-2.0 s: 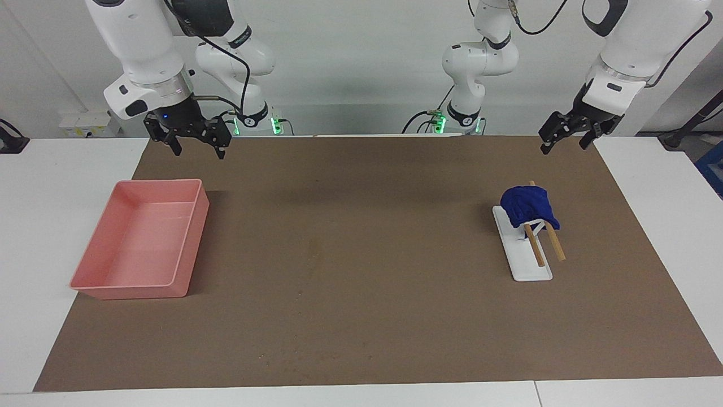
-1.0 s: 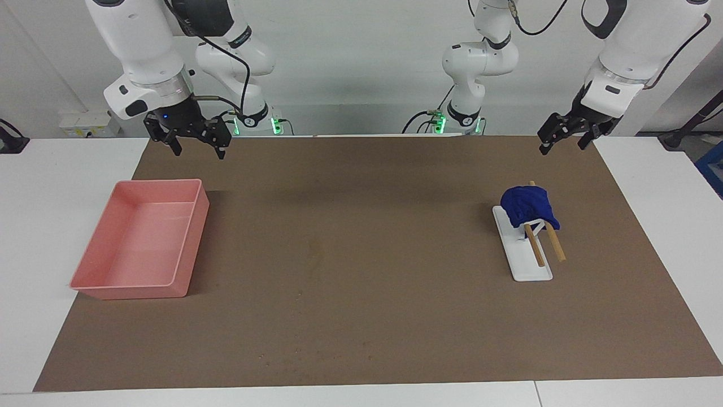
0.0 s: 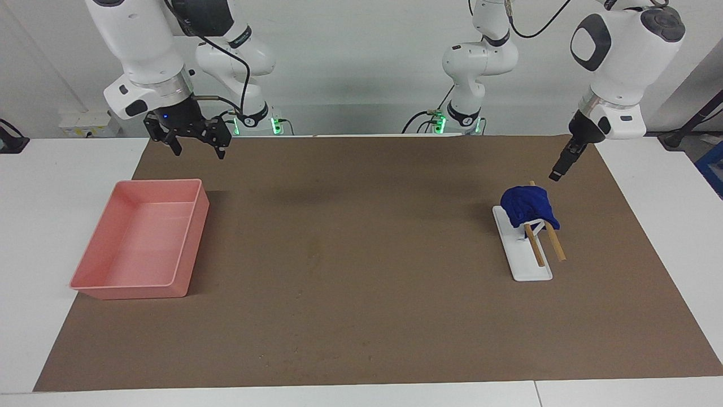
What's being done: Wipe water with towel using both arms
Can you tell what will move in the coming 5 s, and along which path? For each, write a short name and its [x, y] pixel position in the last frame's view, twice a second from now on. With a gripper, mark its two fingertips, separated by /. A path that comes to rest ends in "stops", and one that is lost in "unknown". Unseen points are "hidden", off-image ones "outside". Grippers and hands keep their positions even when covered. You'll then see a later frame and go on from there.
blue towel: [529, 207] [529, 207] [529, 207] [525, 207] [524, 205] [520, 199] [478, 200] [441, 195] [404, 182] [389, 168] [394, 162]
robot's left gripper: [555, 178]/[568, 158] [539, 198]/[549, 177] [530, 209]/[538, 187] [525, 207]/[528, 199] [527, 202]/[529, 198] [523, 196]/[524, 192] [480, 195]/[481, 191] [449, 187]/[448, 183] [406, 174]/[404, 170] [392, 158]/[390, 154] [393, 150]/[391, 147]
robot's right gripper: [181, 153]/[221, 156] [180, 153]/[221, 156] [181, 153]/[221, 156] [181, 153]/[221, 156] [181, 153]/[221, 156] [181, 153]/[221, 156] [194, 150]/[232, 155] [280, 136]/[302, 150] [345, 132]/[360, 150] [363, 148]/[377, 163] [370, 156]/[376, 164]

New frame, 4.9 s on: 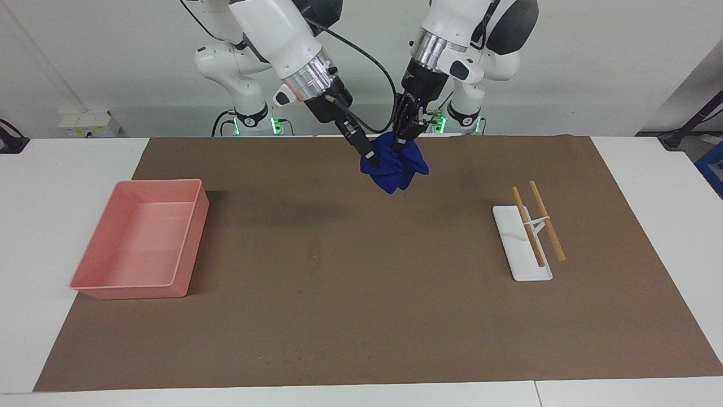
blue towel: [394, 163] [394, 161] [390, 163] [369, 187] [338, 251] [309, 298] [296, 302] [304, 293] [311, 281] [315, 264] [312, 247]
robot's left gripper: [394, 152]/[392, 148] [393, 149]/[391, 146] [392, 149]/[390, 145] [401, 153]/[392, 136] [476, 168]/[468, 144] [539, 171]/[541, 149] [560, 165]/[575, 149] [567, 174]/[591, 158] [541, 171]/[569, 157] [530, 168]/[561, 156] [535, 167]/[568, 158]
robot's right gripper: [369, 155]/[376, 164] [372, 159]/[374, 162] [371, 158]/[373, 161] [355, 175]/[356, 178] [337, 240]/[339, 243] [285, 299]/[286, 302] [282, 299]/[284, 302] [292, 290]/[293, 293] [301, 273]/[303, 276] [301, 256]/[303, 258] [297, 239]/[300, 241]

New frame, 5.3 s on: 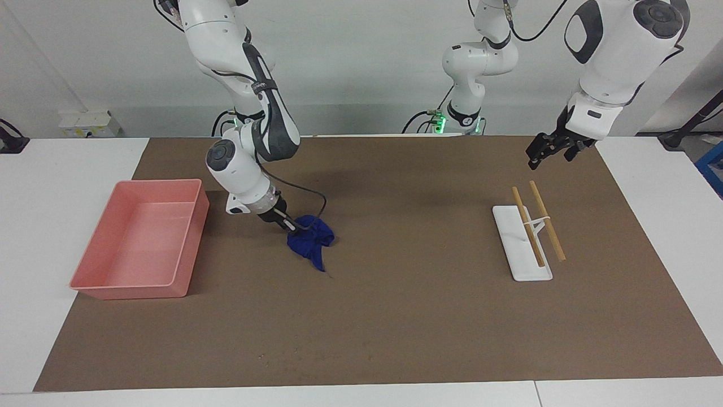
blue towel: [310, 239] [306, 216] [276, 199] [220, 179] [150, 195] [140, 212] [157, 226] stops
robot's left gripper: [534, 167]/[567, 158] [533, 167]/[567, 159] [534, 169]/[568, 161] [532, 170]/[566, 162] [531, 170]/[565, 162] [518, 168]/[552, 162] stops
robot's right gripper: [294, 233]/[297, 235] [290, 212]/[293, 214] [283, 198]/[286, 200] [204, 170]/[207, 172] [124, 189]/[129, 190] [127, 205]/[133, 206] [124, 186]/[158, 191] [167, 158]/[206, 166] [195, 145]/[236, 152] [181, 144]/[223, 151] [175, 140]/[215, 146]

